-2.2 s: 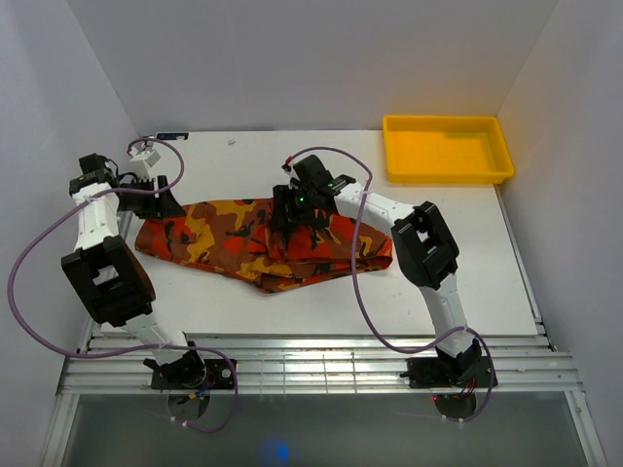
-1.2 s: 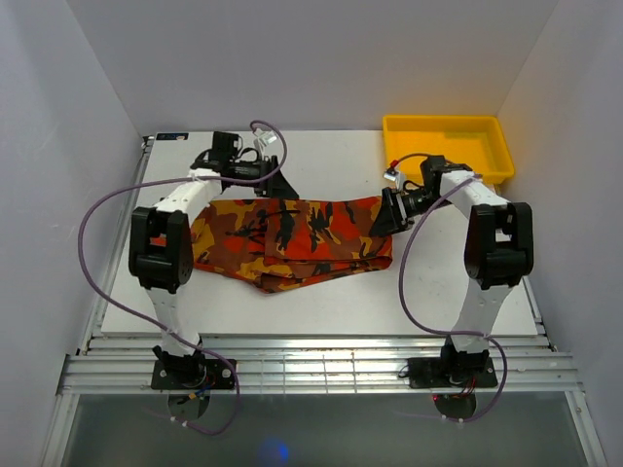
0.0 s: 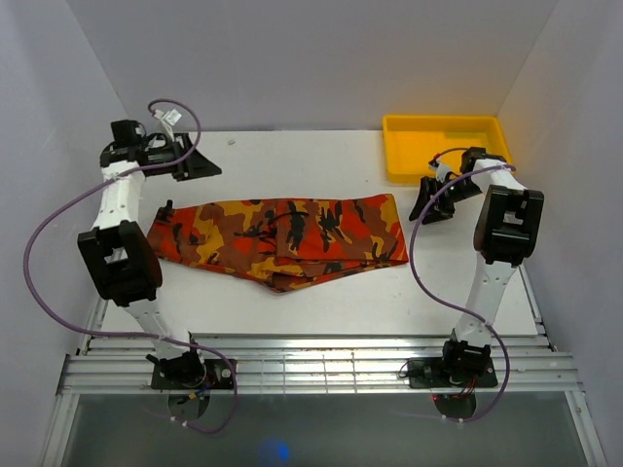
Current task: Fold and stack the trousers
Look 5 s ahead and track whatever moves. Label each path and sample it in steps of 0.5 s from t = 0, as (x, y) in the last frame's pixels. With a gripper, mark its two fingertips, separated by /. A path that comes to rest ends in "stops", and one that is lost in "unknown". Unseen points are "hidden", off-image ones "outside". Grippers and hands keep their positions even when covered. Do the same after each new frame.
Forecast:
orange camouflage trousers: (279, 239) (279, 239) (298, 237) (349, 227) (370, 218) (349, 217) (335, 220) (329, 225) stops
robot's left gripper: (216, 172)/(223, 170) (190, 200)/(198, 196) (161, 199)/(168, 193) (159, 202)/(167, 196) (165, 215)/(173, 210) (168, 221)/(176, 216) (172, 228)/(180, 223) (181, 229)/(189, 225) (244, 208)/(252, 206) (267, 222)/(278, 216) (269, 226)/(279, 220)
robot's right gripper: (410, 218)/(422, 222) (398, 222)/(409, 226) (398, 235)/(398, 235) (468, 194)/(468, 194) (401, 180)/(401, 180) (344, 169)/(344, 169) (301, 190)/(301, 190) (262, 206)/(277, 212) (370, 173)/(384, 171) (386, 266)/(396, 264) (396, 232)/(411, 235)

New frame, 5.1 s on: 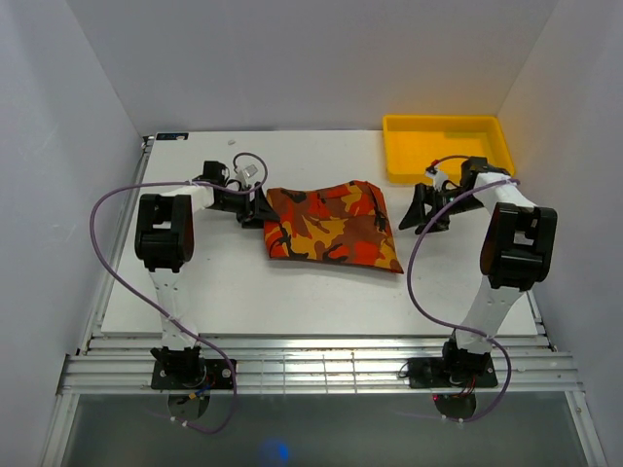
orange camouflage trousers: (329, 226) (329, 226) (329, 226) (329, 227) (328, 227) (328, 227) (302, 230) (275, 233) (270, 230) (252, 211) (215, 180)
robot's left gripper: (269, 226)/(279, 220) (258, 174)/(266, 175) (295, 229)/(298, 221) (282, 214)/(284, 206) (284, 241)/(292, 231) (256, 175)/(278, 174) (237, 196)/(264, 194) (234, 227)/(262, 224) (252, 241)/(280, 241) (225, 212)/(251, 207) (189, 179)/(213, 170)
robot's right gripper: (398, 228)/(413, 233) (380, 193)/(383, 197) (352, 213)/(355, 217) (361, 216)/(365, 218) (366, 257)/(371, 262) (391, 208)/(406, 209) (367, 227)/(380, 228) (313, 236)/(326, 238) (361, 187)/(380, 189) (370, 196)/(389, 197) (375, 202)/(393, 204)

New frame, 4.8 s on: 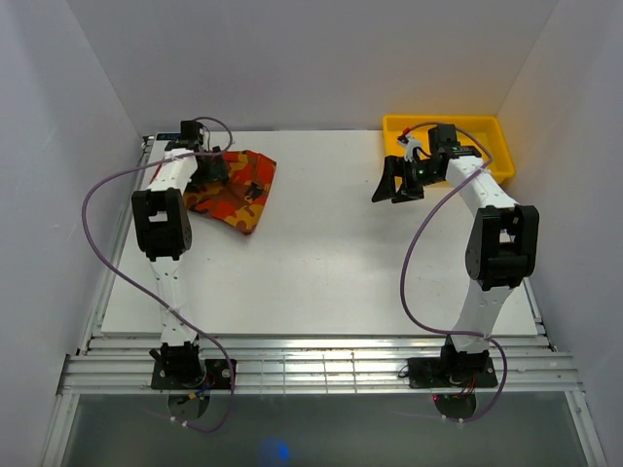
orange camouflage trousers: (220, 188) (205, 166) (205, 168) (207, 170) (212, 177) (203, 167) (190, 167) stops
robot's left gripper: (198, 192)/(223, 185) (186, 165)/(206, 153) (192, 158)/(217, 165) (193, 160)/(215, 171) (198, 184)/(220, 180) (188, 171)/(210, 165) (171, 170)/(190, 160) (175, 169)/(194, 160) (169, 188)/(184, 186) (189, 223)/(203, 220) (192, 198)/(205, 195)
robot's right gripper: (373, 199)/(391, 201) (378, 207)/(397, 208) (381, 210)/(399, 211) (381, 215)/(399, 217) (383, 215)/(401, 217) (384, 215)/(402, 217) (385, 216)/(403, 218) stops

